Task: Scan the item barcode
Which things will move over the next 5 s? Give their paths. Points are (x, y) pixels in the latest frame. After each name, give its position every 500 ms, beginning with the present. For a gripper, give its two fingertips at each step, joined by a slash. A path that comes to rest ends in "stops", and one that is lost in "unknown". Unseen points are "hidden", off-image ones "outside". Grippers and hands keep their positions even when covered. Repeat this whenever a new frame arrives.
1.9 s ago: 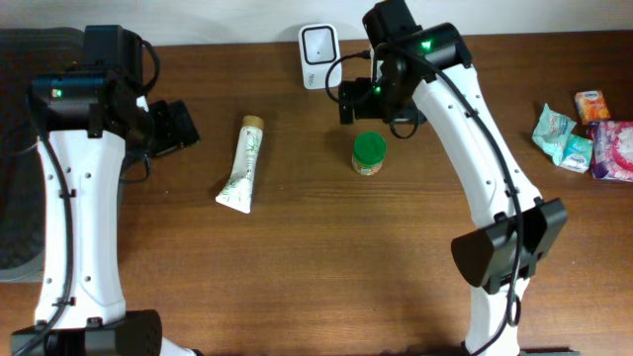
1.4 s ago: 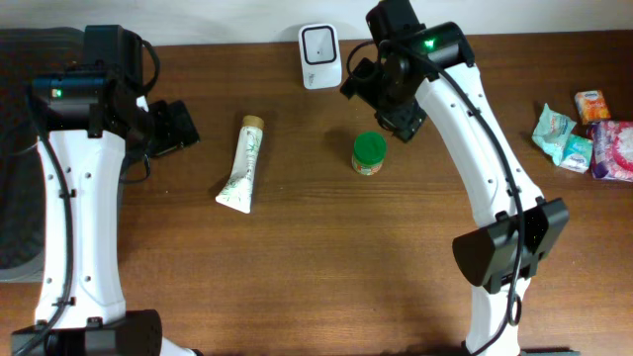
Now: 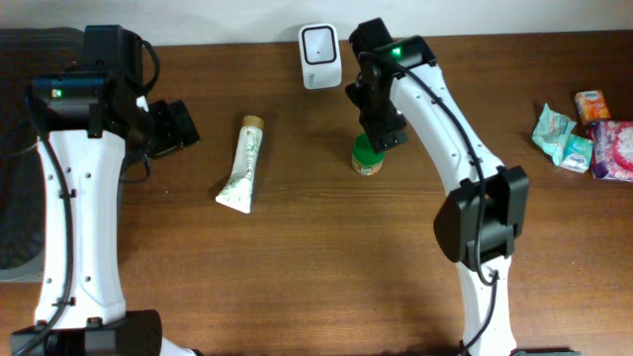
robot's right gripper: (360, 107)/(379, 148) (367, 135)/(386, 171) (371, 149)/(391, 181) (370, 155)/(386, 179) (357, 149)/(385, 153) (349, 154)/(392, 146) (353, 140)/(399, 149) (351, 152)/(393, 165) (354, 151)/(396, 164) (355, 156)/(388, 166) (353, 161)/(386, 164)

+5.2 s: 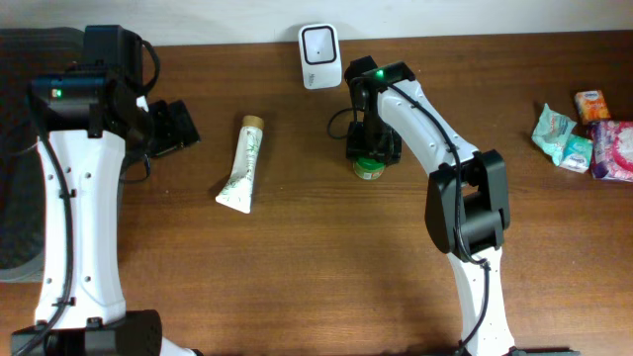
jar with green lid: (370, 158) (354, 105) hidden (298, 186) (300, 185) (300, 186) (302, 186) (333, 157) (332, 149) (318, 111) (324, 125)
robot's right gripper: (356, 161)/(382, 164) (338, 102)/(364, 106) (306, 3)/(337, 9) (317, 49)/(346, 52) (289, 155)/(333, 148) (280, 188)/(320, 173) (290, 203)/(314, 191) (322, 163)/(336, 174) (332, 156)/(349, 159) (306, 124)/(332, 122) (314, 131)/(351, 128)

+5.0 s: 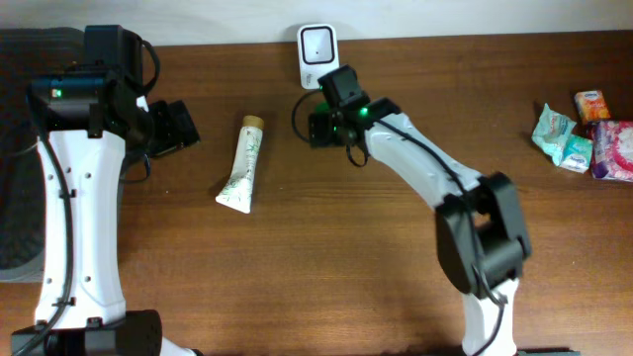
jar with green lid: (324, 125) (326, 125) (325, 125) (325, 125) (326, 125) (326, 125) (326, 125) (326, 125) (326, 133) (319, 152) (328, 176)
robot's left gripper: (133, 161)/(188, 136) (133, 161)/(188, 136) (133, 161)/(188, 136) (133, 161)/(188, 136) (133, 161)/(188, 137) (150, 152)/(202, 126) (247, 44)/(294, 38) (307, 114)/(346, 96) (311, 130)/(335, 119) (303, 156)/(333, 156) (336, 166)/(361, 180)
robot's right gripper: (314, 131)/(351, 128) (302, 96)/(343, 93) (318, 120)/(349, 117) (315, 122)/(335, 118) (315, 123)/(358, 116) (455, 77)/(501, 93) (464, 78)/(510, 95) (464, 78)/(510, 95) (464, 78)/(510, 95) (464, 78)/(510, 95) (457, 90)/(501, 109)

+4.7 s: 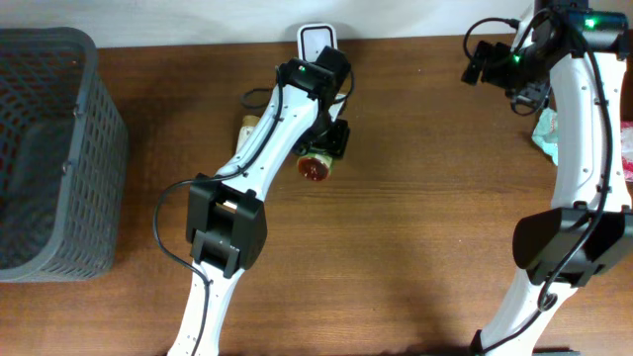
jar with green lid: (316, 159) (333, 183) (333, 181) (333, 181) (331, 179) (331, 180) (350, 149) (369, 118) (373, 131) (376, 143) (382, 144)
robot's left gripper: (315, 149)/(343, 155) (336, 169)/(366, 190) (227, 110)/(273, 108) (204, 123)/(251, 118) (203, 122)/(251, 118) (203, 122)/(251, 118) (203, 122)/(251, 117) (204, 119)/(251, 114) stops
robot's right gripper: (463, 75)/(509, 92) (441, 98)/(482, 118) (370, 101)/(410, 128) (340, 145)/(371, 173) (333, 158)/(357, 180) (332, 163)/(350, 179) (348, 139)/(362, 145) (363, 102)/(378, 103) (368, 133)/(409, 136) (373, 128)/(398, 153) (378, 130)/(395, 144)

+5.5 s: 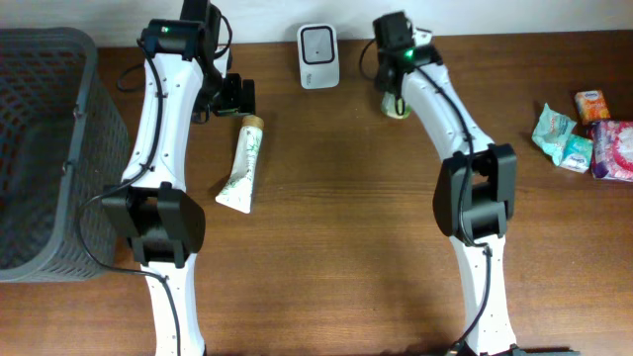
jar with green lid: (396, 98) (391, 105) (395, 107) hidden hidden (375, 128) (383, 135) (381, 135) (383, 125) (408, 89) (392, 105)
robot's left gripper: (204, 116)/(251, 111) (205, 114)/(252, 109) (205, 112)/(252, 108) (205, 112)/(252, 107) (205, 108)/(252, 103) (206, 104)/(253, 99) stops
robot's right gripper: (393, 80)/(415, 85) (387, 78)/(424, 86) (381, 78)/(413, 92) (392, 90)/(412, 97) (395, 66)/(416, 69) (367, 113)/(396, 125) (357, 84)/(396, 100) (381, 101)/(403, 133) (373, 119)/(389, 135) (383, 61)/(408, 68) (373, 93)/(396, 100)

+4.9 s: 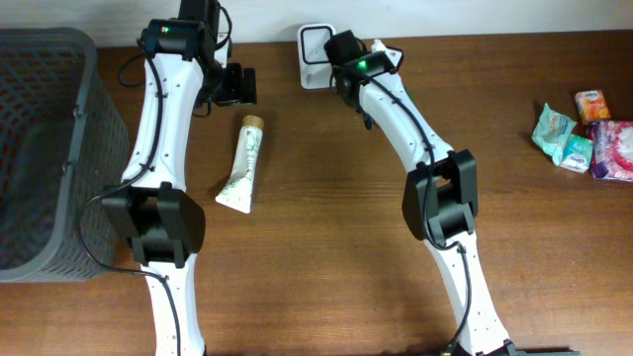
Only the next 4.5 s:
jar with green lid: (394, 105) (384, 106) (369, 114) (358, 129) (346, 152) (341, 174) (347, 188) stops
robot's left gripper: (206, 102)/(253, 98) (206, 102)/(253, 97) (206, 102)/(253, 98) (225, 106)/(269, 100) (262, 110)/(303, 105) (331, 153)/(367, 151) (302, 145)/(347, 140) (238, 133)/(279, 118) (185, 133)/(228, 119) (177, 134)/(220, 120)
robot's right gripper: (371, 96)/(396, 103) (405, 68)/(428, 91) (357, 104)/(375, 110) (337, 142)/(362, 147) (380, 86)/(419, 105) (406, 75)/(443, 97) (406, 93)/(444, 113) (360, 120)/(405, 126) (345, 153)/(392, 164) (326, 168)/(370, 183)

